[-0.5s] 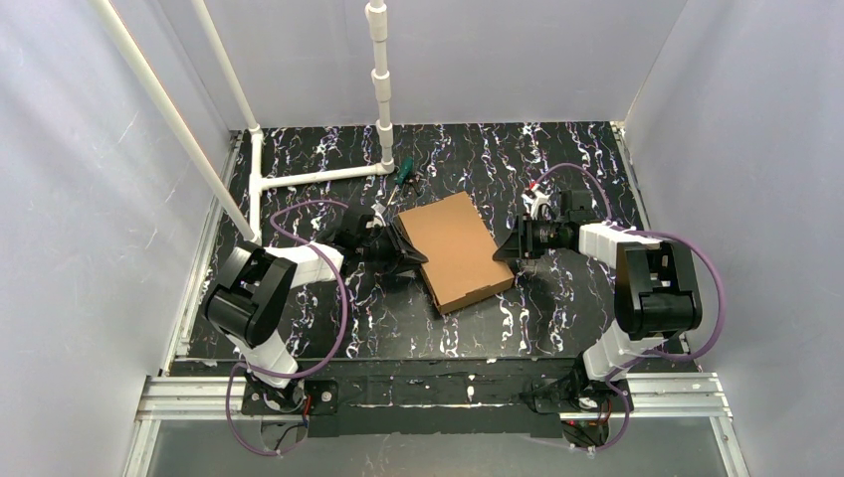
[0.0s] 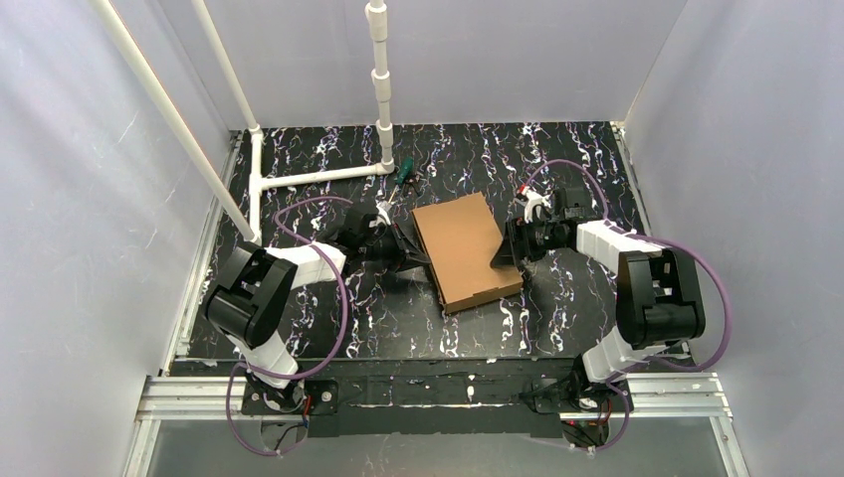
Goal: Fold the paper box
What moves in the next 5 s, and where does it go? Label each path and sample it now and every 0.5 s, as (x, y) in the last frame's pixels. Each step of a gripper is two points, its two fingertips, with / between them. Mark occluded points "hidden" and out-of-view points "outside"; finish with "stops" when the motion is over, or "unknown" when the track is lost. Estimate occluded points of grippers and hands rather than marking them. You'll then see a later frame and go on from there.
brown cardboard box: (467, 252) (468, 252) (469, 252) (469, 251) (467, 248) (465, 244) (428, 243) (371, 271) stops
robot's left gripper: (431, 263)/(431, 263) (430, 257)/(434, 253) (401, 264)/(406, 261) (411, 280)/(411, 280) (439, 268)/(439, 268) (436, 255)/(436, 255) (454, 222)/(454, 222) (448, 234)/(448, 234) (332, 268)/(333, 268) (322, 281)/(323, 280) (307, 283)/(307, 283)
robot's right gripper: (491, 262)/(508, 257) (500, 255)/(520, 245) (508, 277)/(515, 245) (521, 224)/(524, 222) (508, 243)/(511, 242) (498, 244)/(500, 243) (448, 261)/(450, 259) (473, 249)/(476, 247) (471, 252)/(475, 250) (459, 255)/(463, 252) (448, 245)/(452, 242)

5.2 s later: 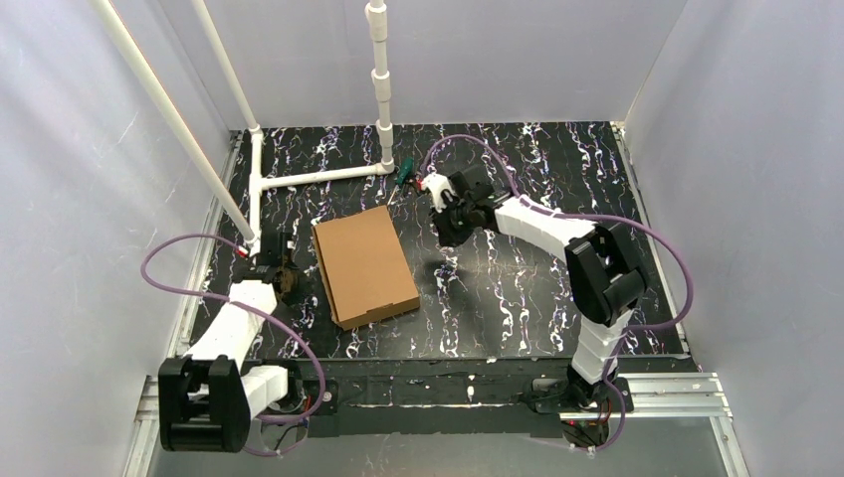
brown cardboard box: (367, 266) (401, 245) (433, 227) (454, 235) (476, 243) (491, 254) (487, 256) (481, 256) (476, 253) stops
robot's left gripper: (309, 295)/(309, 295) (349, 276)/(349, 276) (388, 227)/(388, 227) (441, 201)/(441, 201) (478, 215)/(478, 215) (514, 225)/(514, 225) (516, 236)/(516, 236) (393, 230)/(407, 228) (434, 290)/(437, 289) (424, 278)/(428, 276) (347, 211)/(379, 213)
robot's right gripper: (441, 244)/(443, 241) (433, 265)/(434, 262) (462, 277)/(464, 275) (472, 267)/(474, 266) (485, 257)/(489, 257) (517, 245)/(521, 246) (549, 247)/(555, 247) (552, 243)/(557, 241) (517, 257)/(517, 257) (533, 244)/(534, 244) (567, 186)/(606, 174)

